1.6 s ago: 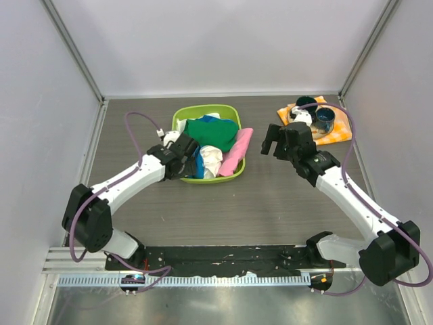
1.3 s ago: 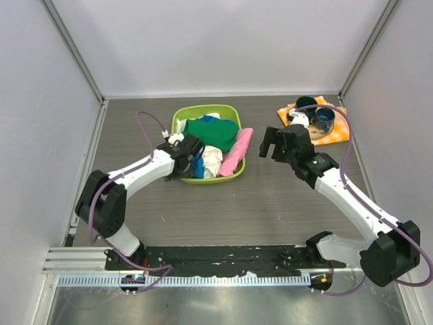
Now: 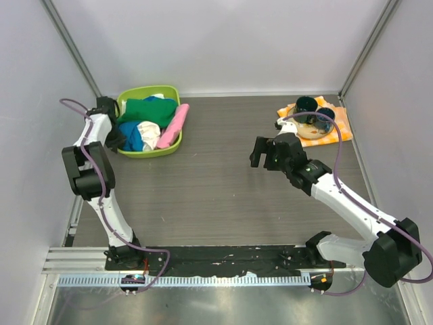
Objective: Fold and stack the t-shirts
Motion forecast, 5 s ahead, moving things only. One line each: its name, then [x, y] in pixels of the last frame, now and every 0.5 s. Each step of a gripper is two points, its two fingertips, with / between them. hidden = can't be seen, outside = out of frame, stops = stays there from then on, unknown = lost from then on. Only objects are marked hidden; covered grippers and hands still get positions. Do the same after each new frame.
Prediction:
lime green plastic basket: [150, 122] [147, 119] [145, 119] [145, 119] [136, 118] [112, 116] [116, 117] stops
green t-shirt: [149, 111] [147, 109] [145, 109] [145, 109] [134, 107] [112, 106] [120, 110] stops
blue t-shirt: [137, 128] [135, 126] [133, 125] [133, 125] [124, 122] [100, 117] [107, 116] stops
pink t-shirt: [174, 127] [172, 125] hidden hidden hidden hidden [133, 129] stops
cream t-shirt: [150, 135] [147, 132] [146, 131] [146, 131] [134, 130] [104, 128] [108, 130] stops
white t-shirt: [145, 101] [144, 99] [143, 99] [143, 99] [139, 98] [121, 96] [125, 100] stops
robot's left gripper: [118, 151]/[120, 151] [99, 152]/[119, 142] [175, 139]/[198, 135] [200, 127]/[221, 126] [176, 130]/[196, 126] [147, 134]/[167, 128] [125, 94]/[146, 84] [113, 122]/[130, 111] [115, 115]/[130, 105] [116, 112]/[127, 105] [121, 114]/[122, 114]
robot's right gripper: [251, 157]/[274, 158] [246, 162]/[269, 162] [247, 163]/[270, 163] [252, 163]/[275, 164] [250, 166]/[274, 166] [247, 167]/[270, 167] [243, 171]/[266, 170] [243, 171]/[266, 170] [240, 175]/[262, 174] stops

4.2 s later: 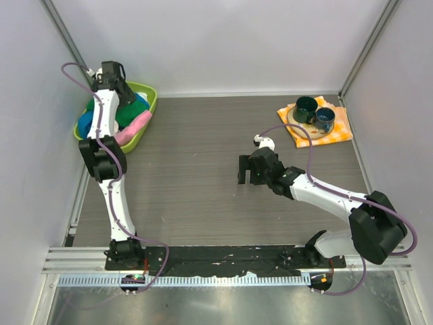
green t-shirt: [120, 110] [120, 110] [120, 110] [186, 130] [233, 166] [243, 186] [239, 184] [239, 183] [239, 183] [221, 184] [216, 170]
blue t-shirt: [107, 116] [107, 116] [107, 116] [113, 116] stops
robot's left gripper: [115, 113]/[131, 103] [117, 112]/[123, 108] [126, 118]/[126, 118] [172, 84]/[172, 84] [195, 190]/[218, 190] [211, 178]/[235, 178] [193, 201]/[217, 200] [193, 204]/[218, 203] [193, 203]/[218, 202] [193, 193]/[218, 193] [168, 170]/[195, 166]
robot's right gripper: [239, 176]/[261, 174] [239, 176]/[261, 175] [238, 177]/[261, 176] [242, 174]/[265, 172] [256, 167]/[281, 166] [253, 180]/[278, 178] [248, 207]/[270, 204] [252, 223]/[271, 221] [257, 220]/[263, 219] [241, 187]/[241, 187] [240, 122]/[241, 122]

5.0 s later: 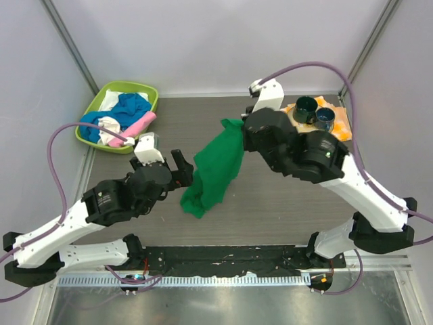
green t-shirt: [216, 169] [240, 194] [240, 194] [240, 194] [240, 194] [239, 194] [228, 185] [200, 181] [188, 195] stops
robot's left gripper: [167, 170]/[194, 166] [175, 175]/[202, 174] [193, 204]/[216, 204] [194, 211]/[211, 211] [186, 211]/[203, 210] [190, 209]/[198, 208] [200, 175]/[201, 175] [168, 130]/[169, 130] [150, 165]/[178, 159] [149, 171]/[176, 166] [143, 170]/[170, 163]
robot's right gripper: [244, 127]/[245, 127] [287, 156]/[317, 158] [257, 172]/[284, 169] [255, 175]/[282, 172] [252, 177]/[278, 174] [251, 178]/[277, 175] [249, 180]/[275, 176] [251, 176]/[278, 173] [241, 187]/[266, 181] [212, 198]/[232, 189] [207, 190]/[218, 184]

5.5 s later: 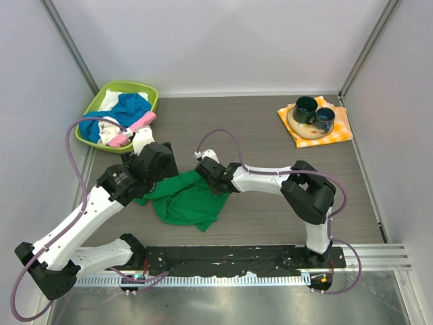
green t-shirt: [185, 196] [202, 177] [263, 140] [260, 174] [248, 189] [246, 190] [246, 190] [246, 190] [246, 190] [247, 187] [229, 184]
robot's left gripper: [144, 171]/[171, 164] [148, 172]/[175, 166] [149, 172]/[175, 165] [148, 174]/[173, 167] [143, 177]/[168, 169] [194, 194]/[217, 194] [218, 204]/[238, 207] [223, 206]/[240, 210] [234, 206]/[234, 206] [217, 183]/[217, 183] [145, 155]/[146, 155]
robot's right gripper: [218, 187]/[218, 187] [226, 158]/[226, 158] [283, 81]/[283, 81] [207, 130]/[207, 130] [216, 167]/[242, 152] [265, 170]/[294, 168] [267, 178]/[294, 176] [271, 178]/[298, 178] [272, 181]/[299, 181] [269, 180]/[295, 180] [264, 171]/[290, 172]

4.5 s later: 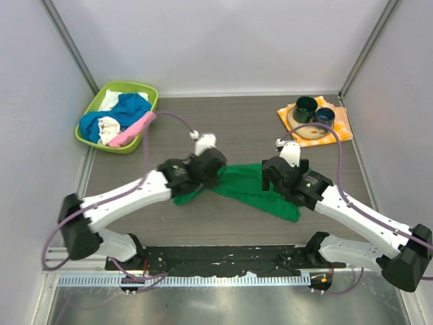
green t-shirt: [247, 187] [227, 184] [222, 183] [222, 183] [222, 183] [218, 178] [206, 155] [218, 184] [226, 212] [221, 210] [221, 194]
robot's left gripper: [212, 176]/[213, 176] [144, 158]/[145, 158] [140, 165]/[140, 165] [140, 163]/[140, 163] [141, 163]/[141, 163] [141, 161]/[141, 161] [127, 121]/[127, 121] [63, 136]/[63, 136] [96, 135]/[97, 135] [157, 139]/[158, 139] [159, 138]/[159, 138]
robot's right gripper: [269, 180]/[295, 180] [263, 172]/[289, 172] [265, 193]/[283, 192] [269, 196]/[281, 197] [274, 195]/[279, 196] [273, 187]/[273, 187] [277, 103]/[278, 103] [358, 94]/[358, 94] [368, 99]/[369, 99] [267, 104]/[267, 104] [281, 104]/[281, 104]

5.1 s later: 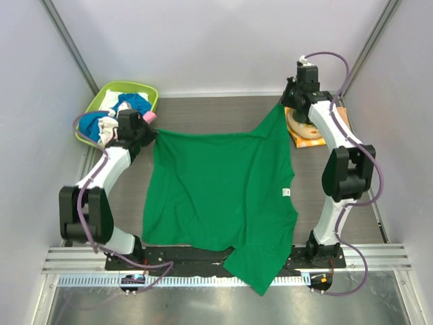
green t-shirt: [222, 192] [213, 157] [213, 160] [213, 163] [213, 165] [213, 168] [213, 170] stops
robot's left gripper: [157, 132]/[157, 132] [153, 106]/[153, 106] [154, 115]/[154, 115] [153, 122]/[153, 122] [143, 123]/[143, 123] [144, 128]/[144, 128] [147, 131]/[147, 131] [149, 139]/[149, 139] [144, 142]/[144, 141] [143, 139]/[143, 139] [129, 141]/[147, 127]
robot's right gripper: [280, 101]/[280, 101] [270, 86]/[270, 86] [270, 110]/[270, 110] [270, 123]/[270, 123] [270, 125]/[270, 125] [275, 136]/[276, 136] [277, 153]/[277, 153] [275, 164]/[275, 164] [277, 162]/[277, 162] [275, 170]/[278, 171] [262, 143]/[285, 148]

